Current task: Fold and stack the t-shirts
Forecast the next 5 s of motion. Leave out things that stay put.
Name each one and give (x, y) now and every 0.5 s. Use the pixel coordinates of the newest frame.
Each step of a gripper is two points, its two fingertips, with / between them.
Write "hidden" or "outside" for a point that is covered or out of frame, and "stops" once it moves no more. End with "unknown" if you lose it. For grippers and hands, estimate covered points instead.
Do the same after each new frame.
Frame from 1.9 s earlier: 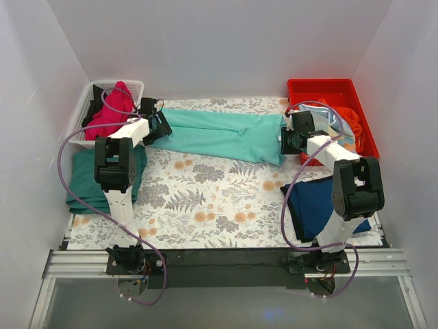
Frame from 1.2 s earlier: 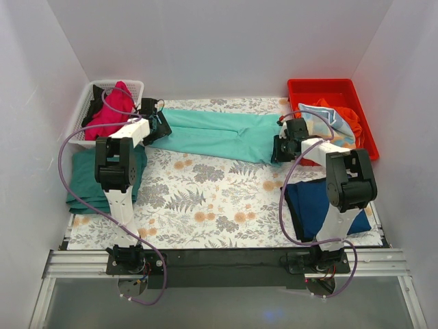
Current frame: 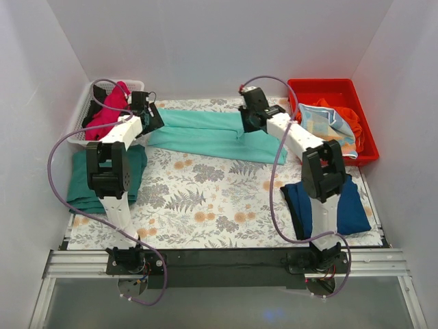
turquoise t-shirt: (220, 134) (219, 134) (218, 141) (215, 164) (222, 173) (226, 171) (226, 165) (200, 152) (188, 152) (186, 152) (189, 156)
robot's left gripper: (141, 135)/(158, 127) (139, 145)/(155, 132) (139, 149)/(156, 137) (153, 132)/(169, 122) (208, 120)/(223, 115) (241, 132)/(249, 128) (238, 135)/(249, 131) (197, 119)/(214, 114) (177, 116)/(195, 109) (155, 100)/(173, 91) (147, 111)/(165, 101)
robot's right gripper: (246, 129)/(250, 128) (209, 145)/(212, 143) (206, 159)/(209, 157) (220, 185)/(222, 184) (236, 162)/(239, 160) (276, 138)/(280, 138) (280, 144)/(283, 144) (275, 150)/(277, 150) (241, 147)/(244, 146) (197, 176)/(199, 174) (201, 187)/(203, 185)

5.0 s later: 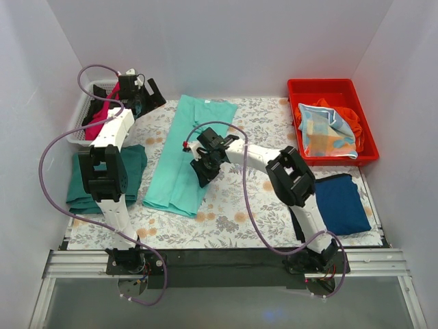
turquoise t-shirt: (189, 156) (203, 163) (213, 168) (212, 167) (207, 157) stops
robot's left gripper: (147, 111)/(165, 101) (156, 112)/(172, 103) (182, 127)/(198, 119) (185, 134)/(200, 125) (186, 118)/(201, 110) (176, 128)/(193, 121) (163, 171)/(183, 164) (167, 189)/(185, 181) (169, 198)/(185, 191) (171, 204)/(182, 198) (177, 204)/(178, 203)
robot's right gripper: (201, 187)/(203, 185) (231, 189)/(233, 188) (227, 182)/(229, 180) (223, 169)/(226, 167) (230, 155)/(233, 154) (233, 160)/(242, 156) (225, 192)/(233, 186) (220, 198)/(228, 192) (223, 208)/(230, 202) (224, 211)/(230, 206) (227, 210)/(227, 210)

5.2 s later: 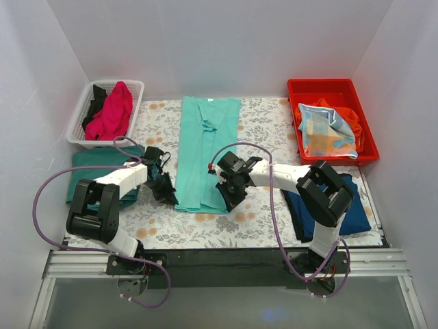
turquoise t-shirt: (207, 155) (207, 145) (209, 135) (210, 131) (210, 131) (210, 131) (210, 131) (210, 131) (209, 130) (206, 129) (205, 129)
robot's left gripper: (177, 204)/(178, 203) (177, 185)/(178, 184) (180, 153)/(181, 153) (186, 130)/(187, 129) (175, 125)/(187, 119) (184, 132)/(195, 127) (187, 135)/(197, 130) (190, 128)/(193, 127) (188, 126)/(189, 126) (181, 116)/(182, 116) (171, 126)/(189, 120)
robot's right gripper: (228, 210)/(228, 210) (228, 198)/(228, 198) (230, 154)/(230, 154) (236, 138)/(236, 138) (232, 125)/(238, 123) (234, 135)/(240, 133) (227, 144)/(232, 142) (228, 145)/(232, 143) stops

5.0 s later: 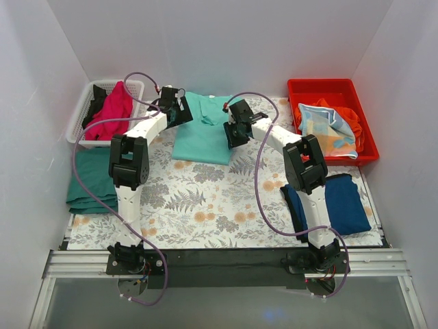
turquoise t-shirt: (205, 129) (205, 129) (205, 129) (206, 129) (206, 130) (204, 142) (205, 150) (204, 145) (204, 140) stops
robot's left gripper: (171, 126)/(189, 119) (168, 144)/(187, 136) (163, 155)/(179, 145) (173, 155)/(182, 148) (178, 159)/(179, 158) (176, 171)/(177, 171) (174, 175)/(175, 175) (170, 151)/(171, 150) (178, 123)/(179, 122) (179, 119)/(188, 112) (178, 120)/(191, 112)
robot's right gripper: (230, 147)/(234, 146) (226, 152)/(233, 150) (220, 162)/(228, 159) (221, 163)/(227, 162) (225, 164)/(225, 164) (233, 177)/(233, 177) (234, 183)/(234, 183) (231, 163)/(231, 163) (234, 128)/(234, 128) (234, 130)/(236, 130) (234, 122)/(237, 121)

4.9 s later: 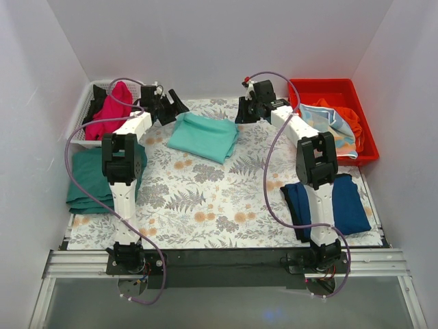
turquoise t-shirt: (204, 138) (204, 138) (204, 138) (203, 137) (200, 135) (196, 130) (190, 127) (188, 128) (187, 128) (188, 137) (193, 142)
robot's left gripper: (177, 119)/(189, 110) (184, 115)/(194, 110) (184, 116)/(190, 113) (186, 114)/(187, 114) (182, 107)/(183, 107) (177, 105)/(177, 104) (156, 112)/(170, 103) (161, 112)/(175, 102) (174, 126)/(188, 117) (168, 144)/(183, 135) (179, 147)/(197, 142)
robot's right gripper: (235, 122)/(238, 121) (224, 131)/(226, 130) (225, 133)/(228, 132) (226, 135)/(228, 135) (226, 136)/(228, 135) (226, 134)/(228, 134) (225, 134)/(228, 134) (220, 127)/(224, 127) (203, 141)/(205, 142) (223, 151)/(225, 151) (243, 161)/(245, 161)

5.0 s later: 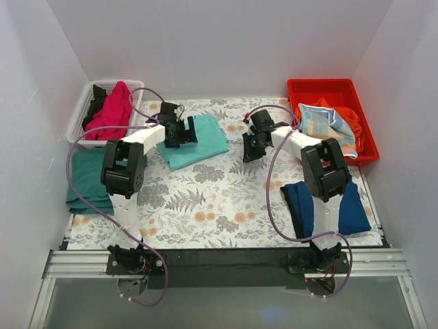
turquoise t-shirt: (193, 142) (208, 146) (214, 157) (214, 158) (216, 158) (220, 162) (220, 162) (220, 162) (218, 163) (215, 165) (229, 171)
robot's left gripper: (180, 146)/(198, 142) (196, 152)/(215, 153) (199, 160)/(219, 162) (186, 152)/(208, 151) (169, 153)/(189, 149) (170, 149)/(190, 145) (171, 142)/(192, 137) (165, 156)/(185, 149) (158, 162)/(178, 154) (161, 163)/(181, 155) (165, 163)/(186, 156)
robot's right gripper: (244, 161)/(246, 161) (249, 141)/(250, 141) (244, 140)/(245, 140) (232, 150)/(235, 149) (235, 158)/(238, 157) (234, 169)/(242, 167) (235, 151)/(250, 146) (245, 157)/(261, 154) (240, 160)/(251, 159) (239, 164)/(239, 164) (254, 171)/(254, 171)

